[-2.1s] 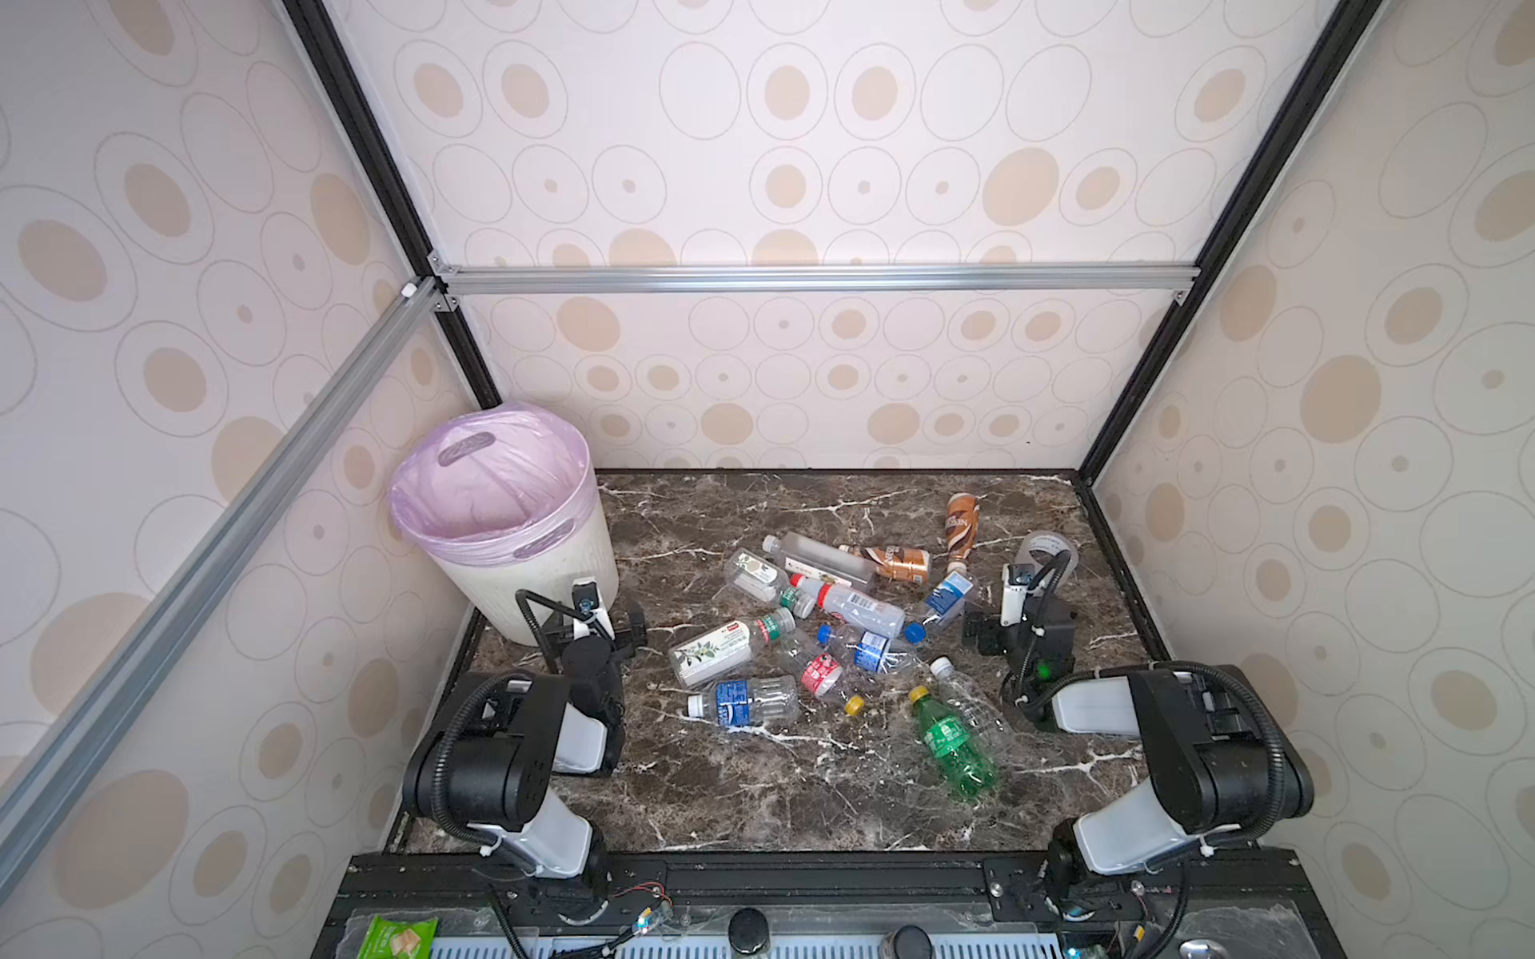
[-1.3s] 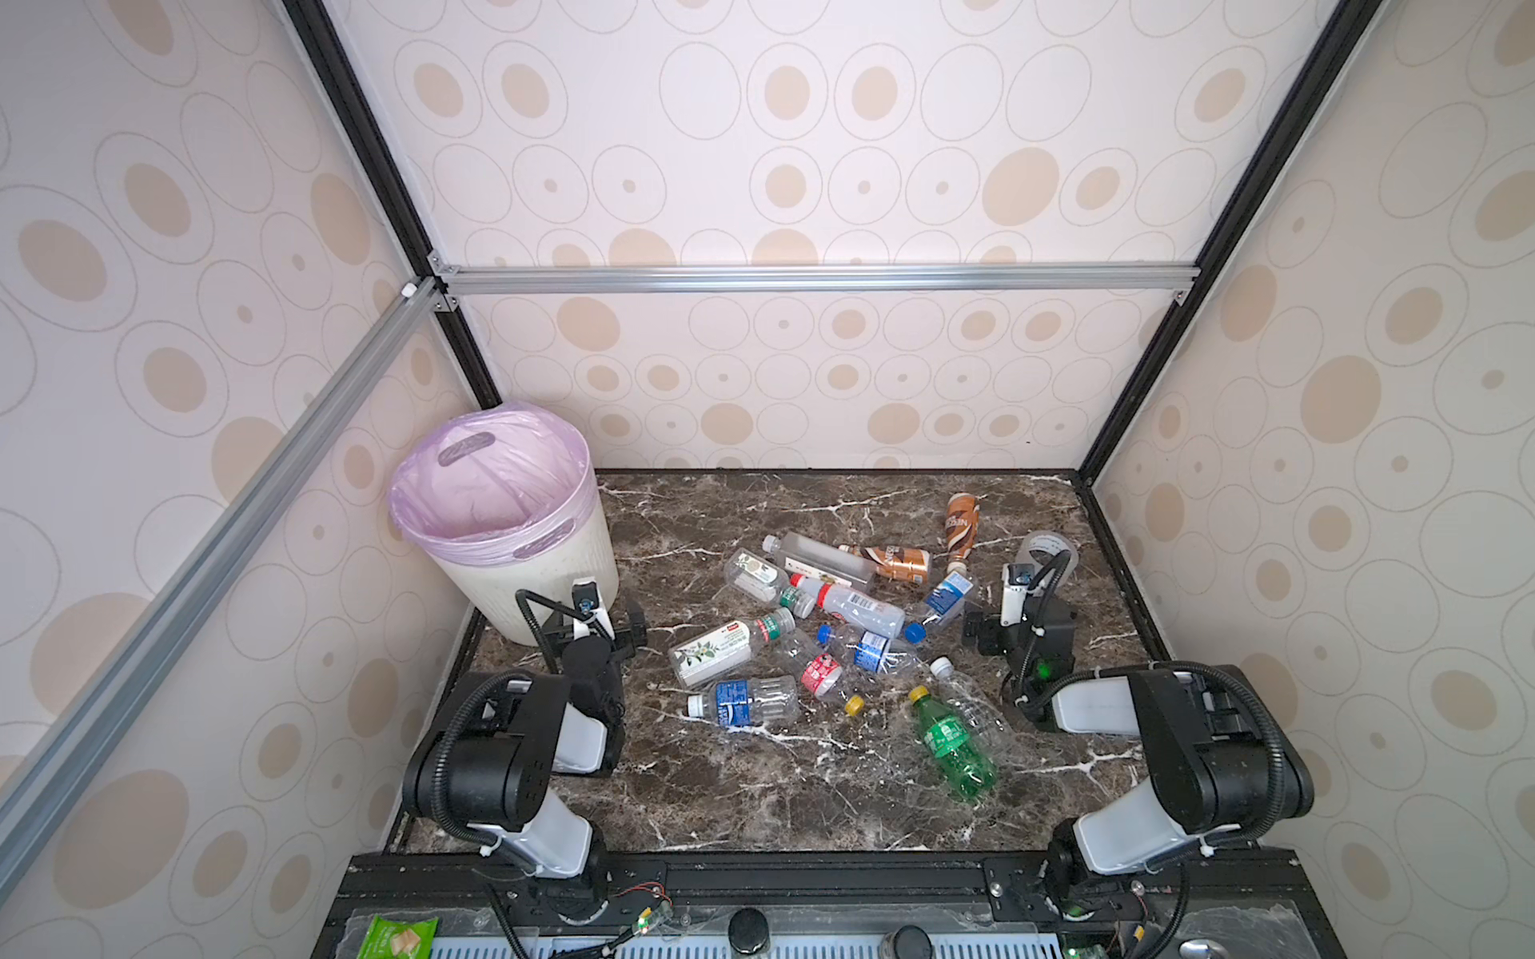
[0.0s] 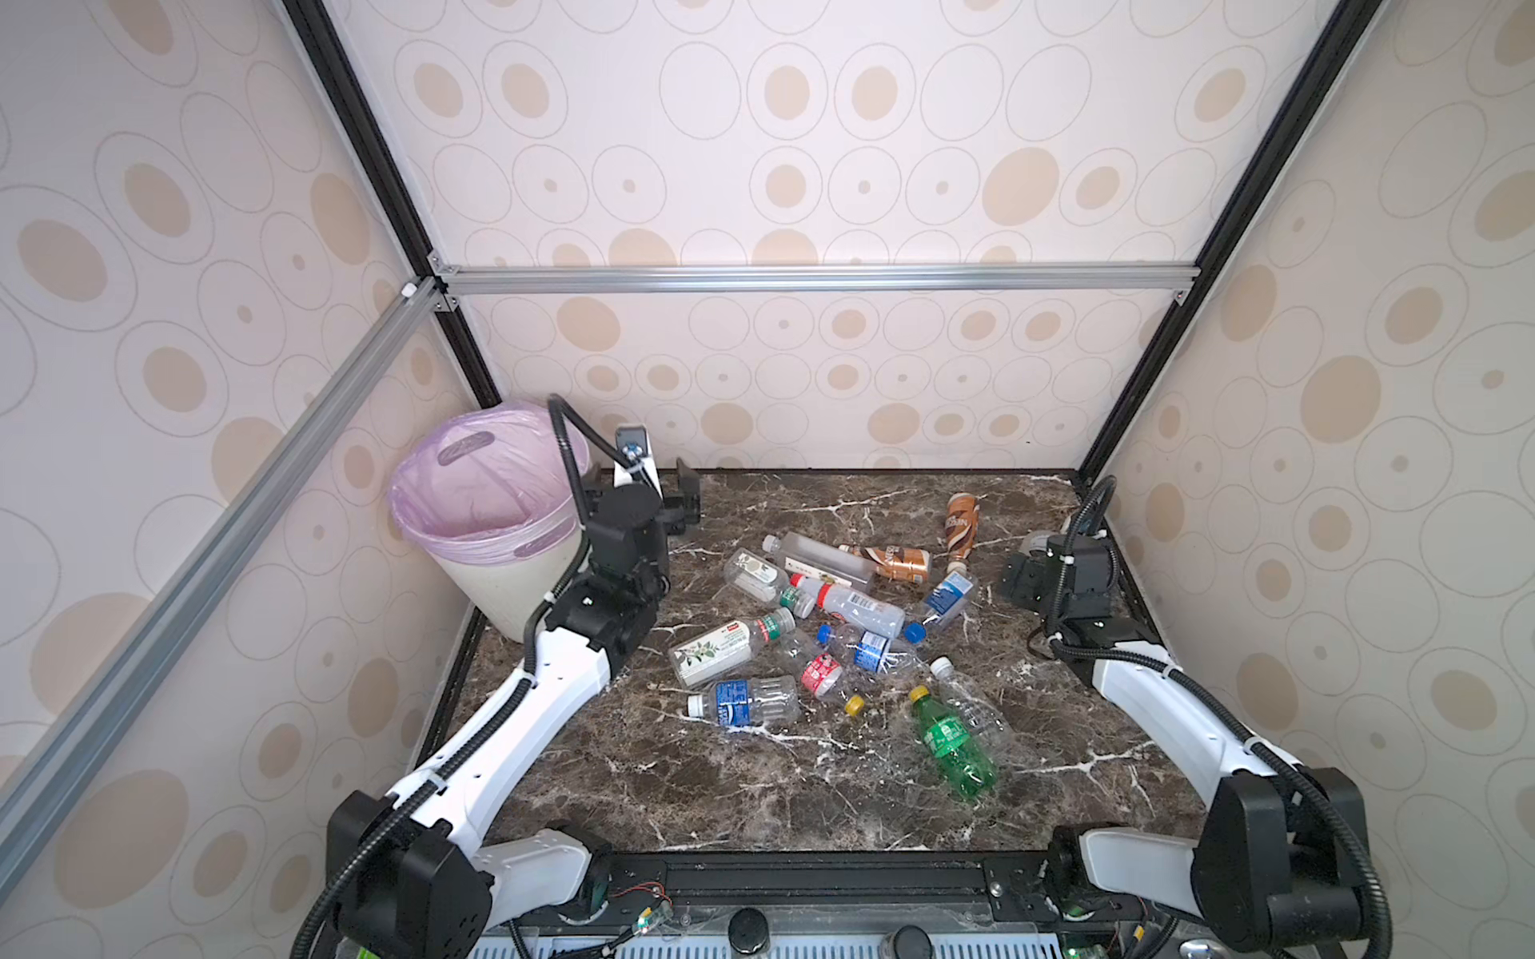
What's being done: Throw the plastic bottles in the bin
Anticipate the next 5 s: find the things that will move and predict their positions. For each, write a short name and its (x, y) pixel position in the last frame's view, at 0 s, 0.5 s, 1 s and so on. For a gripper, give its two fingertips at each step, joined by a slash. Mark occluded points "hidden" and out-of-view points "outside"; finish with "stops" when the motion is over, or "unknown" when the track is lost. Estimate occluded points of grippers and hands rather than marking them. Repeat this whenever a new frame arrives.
white bin with purple liner: (508, 520) (508, 520) (508, 520) (515, 518) (531, 512) (581, 478) (596, 466) (621, 470) stops
robot's left gripper: (603, 469)/(678, 465) (550, 410)/(622, 409) (553, 450)/(611, 453) (581, 463)/(595, 464) (612, 460)/(617, 460) (669, 435)/(674, 436) (684, 431)/(687, 431) (697, 426)/(701, 426) (701, 423)/(721, 424) (678, 408)/(741, 414) (733, 408)/(800, 433)
robot's right gripper: (1020, 558)/(1082, 579) (934, 538)/(996, 540) (919, 550)/(981, 548) (924, 550)/(987, 548) (927, 550)/(990, 550) (928, 553)/(992, 553) (929, 553)/(993, 554) (929, 558)/(992, 559) (931, 561)/(995, 562) (939, 568)/(1004, 568) (948, 601)/(1013, 598)

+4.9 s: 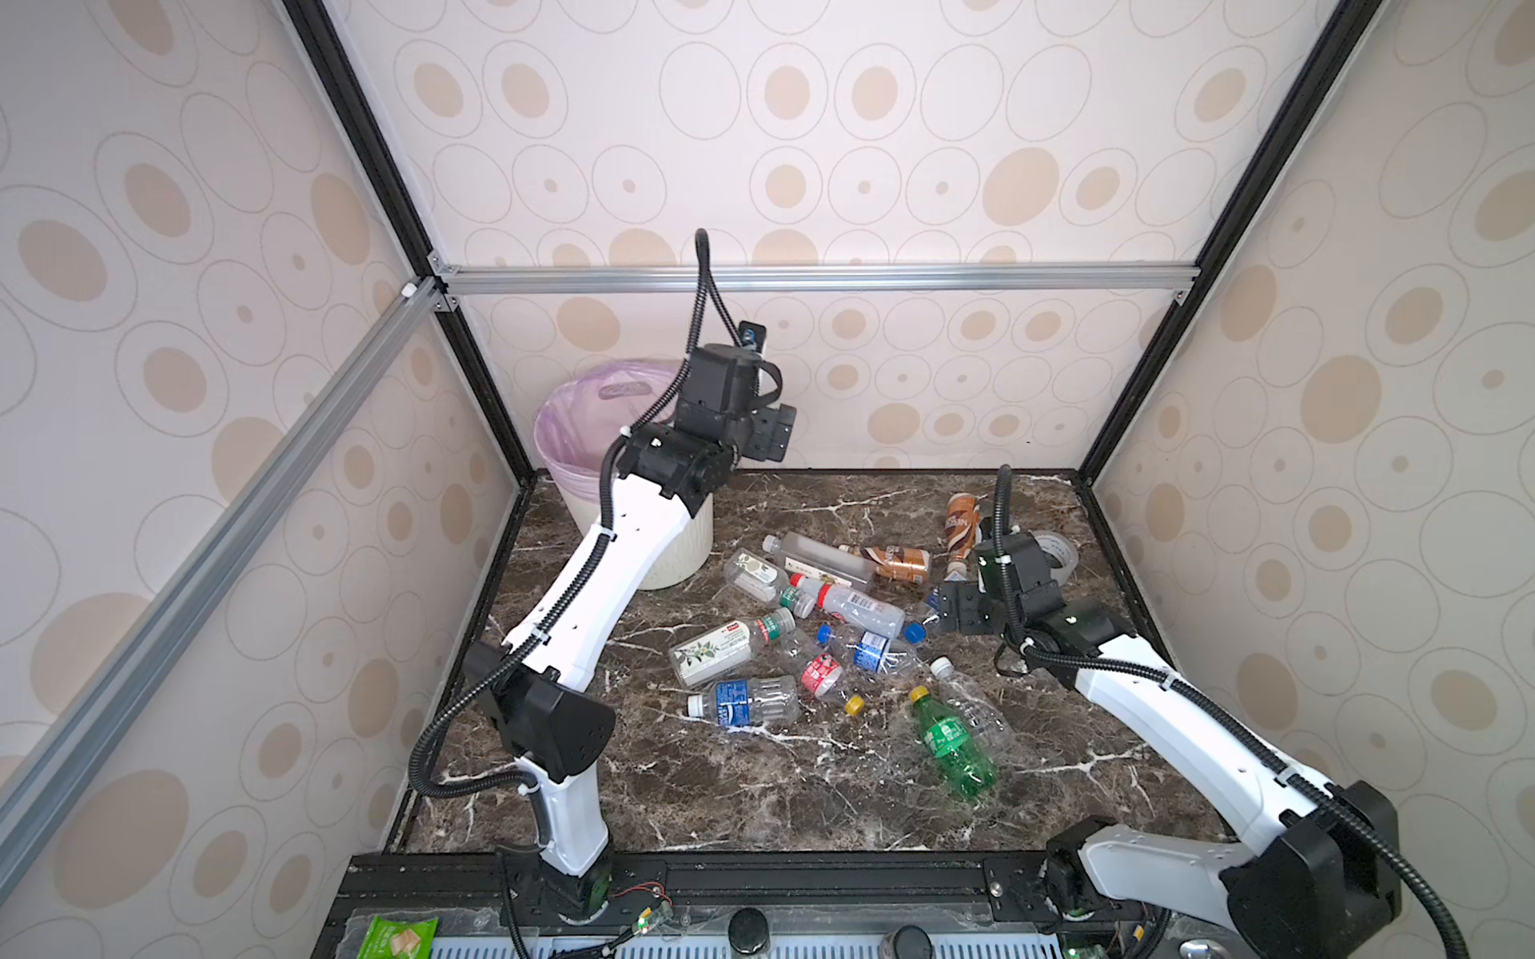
robot's left gripper: (711, 395)/(779, 415) (783, 474)/(843, 502) (801, 491)/(860, 520) (800, 496)/(855, 527) (807, 492)/(863, 524) stops
robot's right gripper: (946, 591)/(1012, 589) (953, 658)/(1014, 657) (945, 681)/(999, 683) (946, 686)/(995, 690) (961, 673)/(1001, 682) (970, 667)/(1006, 676) (965, 665)/(1002, 673) (970, 660)/(996, 664) (978, 660)/(1002, 664) stops

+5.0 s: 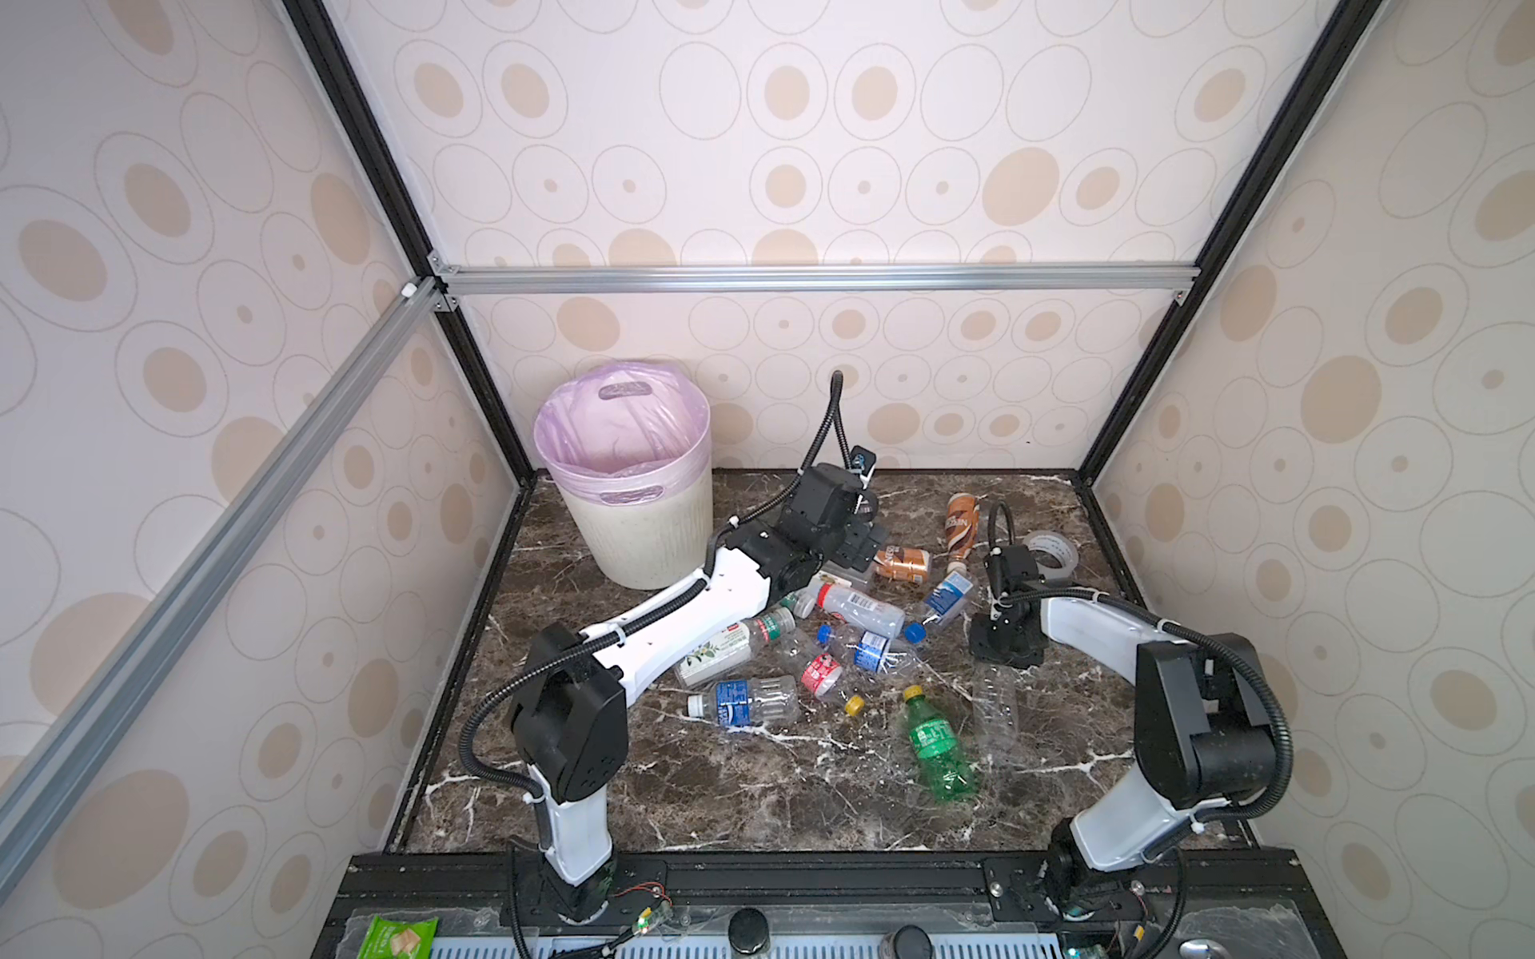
clear bottle with white cap: (998, 700) (998, 669) (998, 645) (968, 606) (938, 568) (913, 537) (910, 537) (904, 535) (888, 519) (817, 442) (730, 352)
green bottle with yellow cap: (938, 746) (926, 750) (933, 748) (951, 742) (969, 736) (986, 731) stops
robot's left gripper: (817, 497)/(874, 529) (819, 500)/(876, 532) (828, 513)/(885, 541) (858, 533)/(914, 552) (891, 540)/(940, 555) (892, 555)/(938, 567) (903, 559)/(931, 567) (906, 560)/(929, 566) (896, 560)/(919, 566) (822, 488)/(847, 491) (740, 392)/(769, 393)
robot's right gripper: (983, 650)/(1001, 654) (989, 617)/(1008, 621) (990, 592)/(1009, 596) (980, 508)/(997, 516) (938, 486)/(953, 493) (913, 480)/(928, 487) (912, 475)/(927, 483) (911, 472)/(931, 482) (915, 460)/(954, 478) (904, 444)/(955, 458) (815, 450)/(865, 428)

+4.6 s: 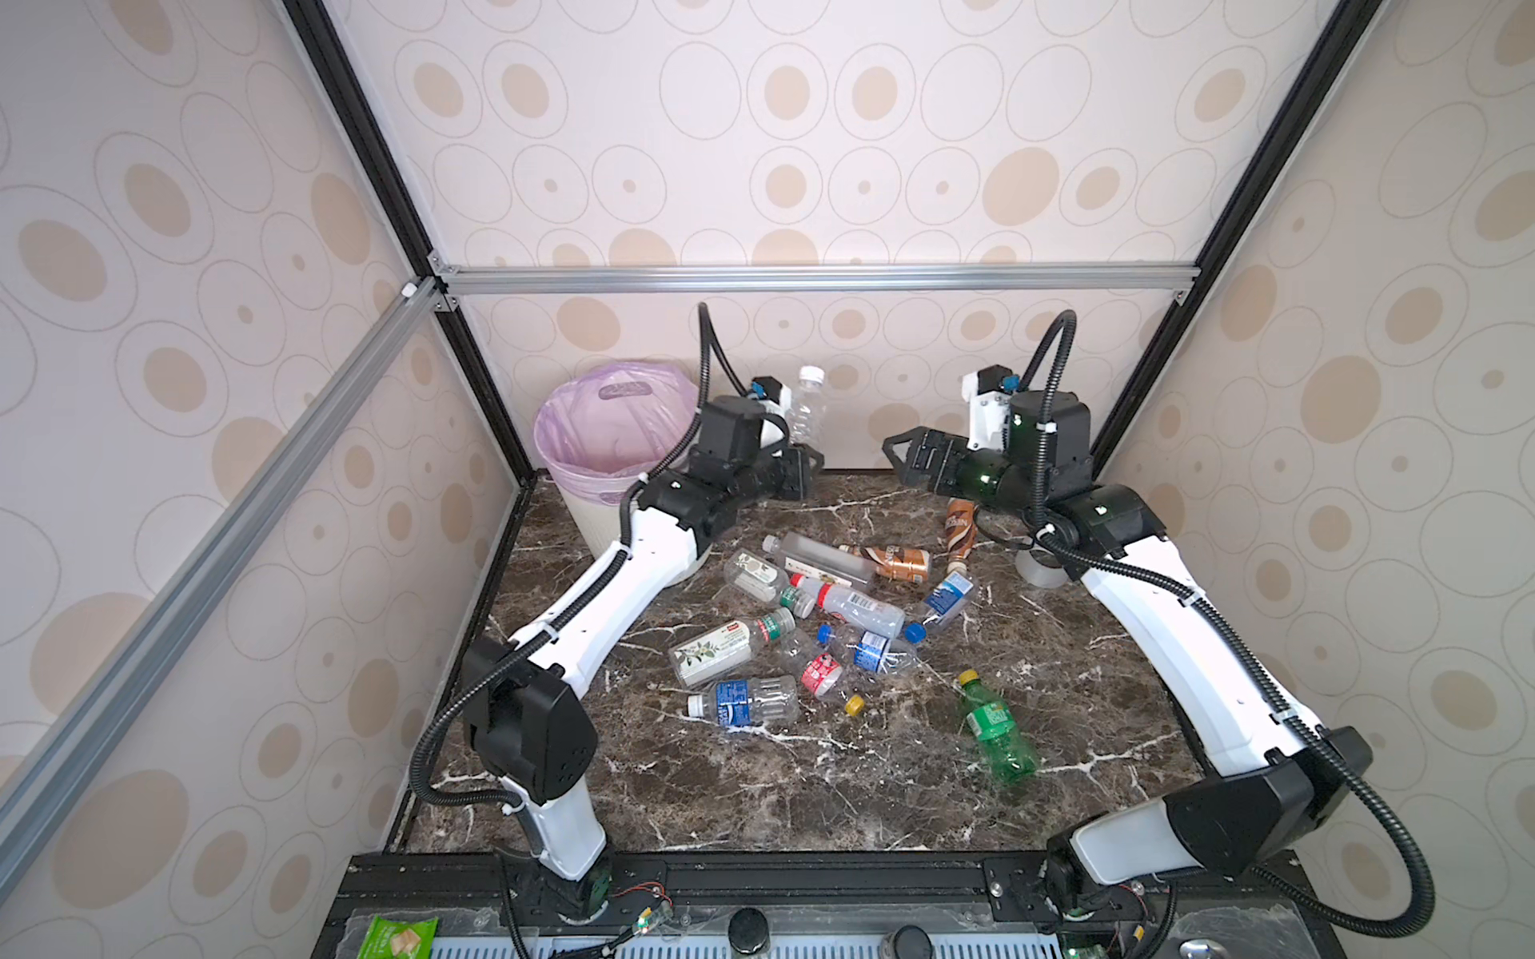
clear bottle with white cap: (803, 427) (711, 333) (619, 240) hidden hidden hidden hidden hidden hidden hidden hidden
robot's left gripper: (799, 460)/(825, 462) (720, 380)/(750, 381) (613, 277)/(655, 276) (589, 375)/(663, 369) (582, 338)/(662, 331) (690, 394)/(761, 397) (783, 506)/(845, 518) (821, 558)/(881, 575) (814, 578)/(872, 595) stops
robot's right gripper: (888, 442)/(939, 451) (804, 450)/(854, 423) (797, 427)/(849, 397) (790, 438)/(842, 413) (790, 436)/(842, 415) (828, 476)/(885, 461) (940, 592)/(1003, 594) (952, 658)/(1009, 662) (954, 676)/(998, 675) (948, 686)/(984, 684) (953, 683)/(972, 682)

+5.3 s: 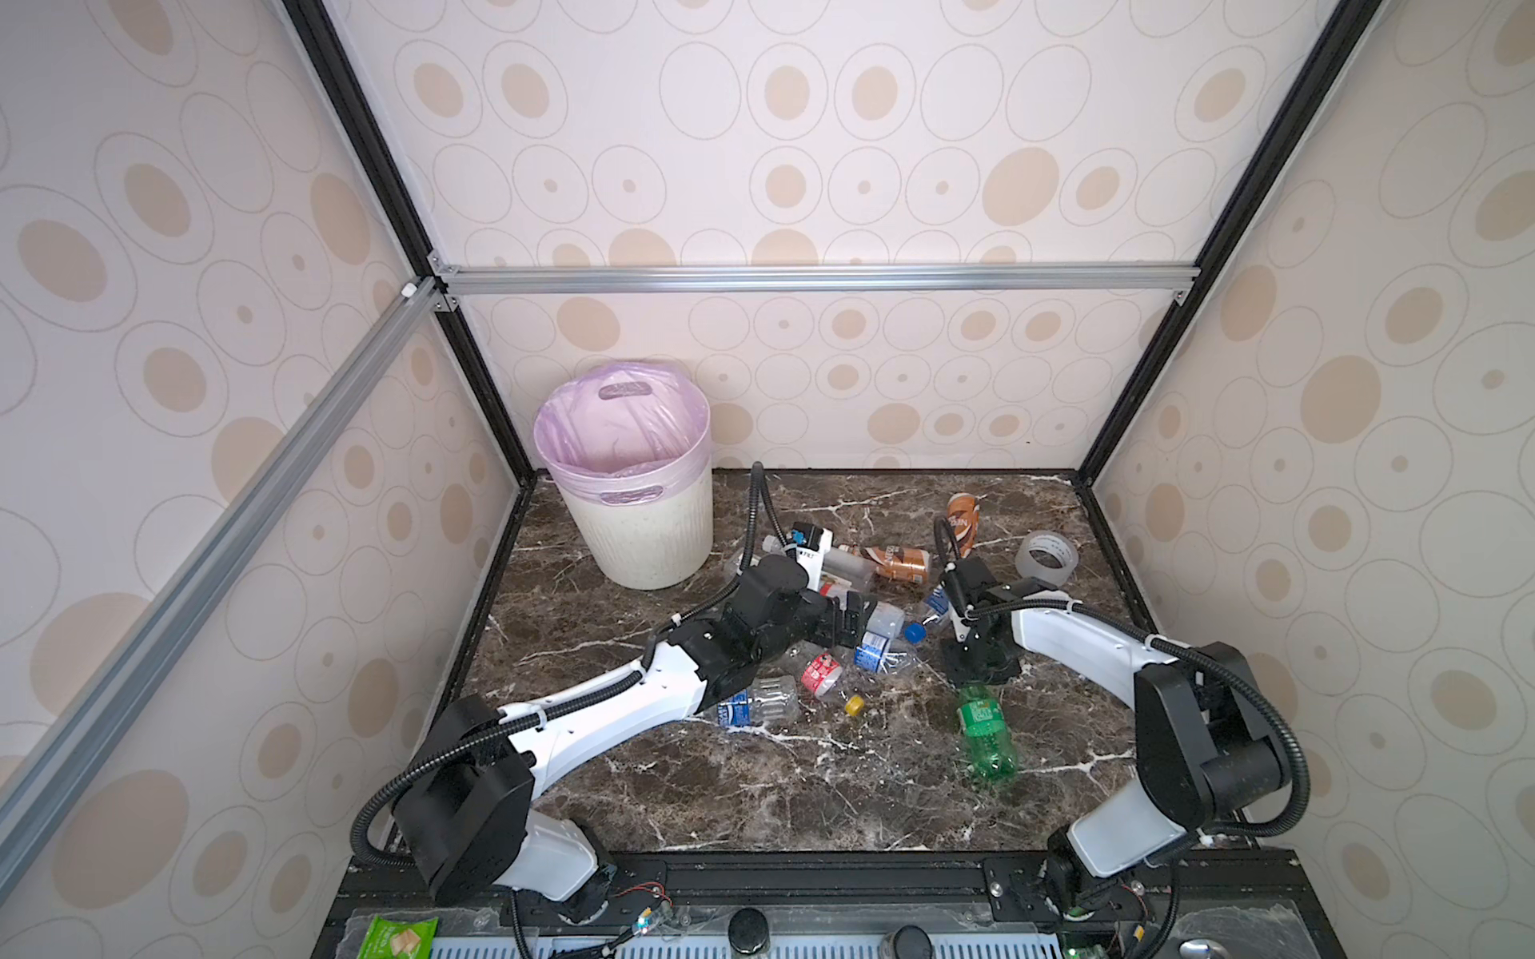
green bottle with yellow cap: (983, 726) (971, 645) (947, 578) (919, 555) (891, 532) (885, 527) (855, 515) (779, 466) (676, 372) (574, 278) (616, 319)
robot's left gripper: (817, 584)/(876, 600) (822, 578)/(881, 595) (836, 559)/(894, 576) (850, 549)/(909, 566) (862, 552)/(909, 564) (869, 552)/(904, 562) (854, 552)/(889, 561) (768, 504)/(806, 508) (694, 387)/(740, 390) (562, 301)/(624, 300) (606, 379)/(678, 378)
robot's right gripper: (956, 677)/(973, 676) (952, 585)/(970, 585) (935, 510)/(952, 512) (904, 473)/(920, 477) (880, 466)/(895, 471) (882, 467)/(901, 473) (883, 467)/(919, 476) (852, 466)/(905, 472) (794, 450)/(847, 425) (796, 427)/(853, 400) (792, 440)/(850, 414)

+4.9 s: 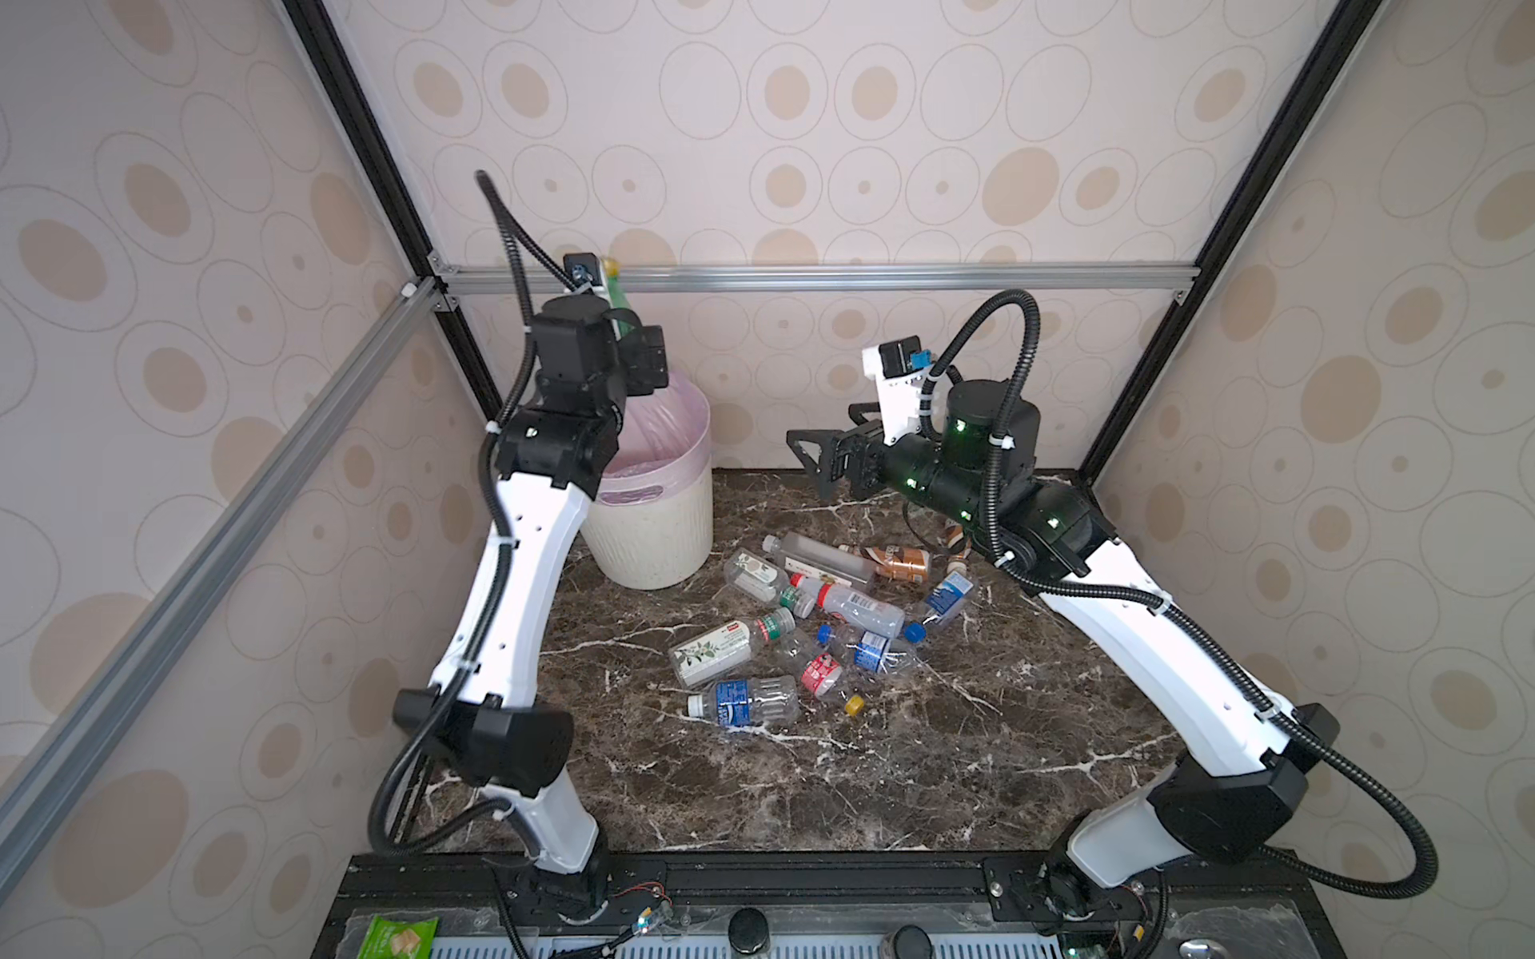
robot's left gripper: (575, 335)/(649, 332) (578, 351)/(659, 345) (643, 398)/(717, 398) (766, 481)/(833, 496) (819, 519)/(883, 539) (818, 518)/(881, 538) (821, 525)/(883, 547) (823, 530)/(884, 552) (822, 529)/(883, 551) (814, 531)/(876, 552) (814, 520)/(877, 533)
robot's right gripper: (792, 435)/(850, 409) (792, 442)/(850, 418) (803, 447)/(862, 426) (943, 488)/(1004, 495) (947, 564)/(1001, 580) (935, 584)/(986, 603) (928, 591)/(974, 609) (937, 595)/(971, 607) (944, 599)/(975, 609) (947, 607)/(974, 616) (919, 574)/(943, 577)

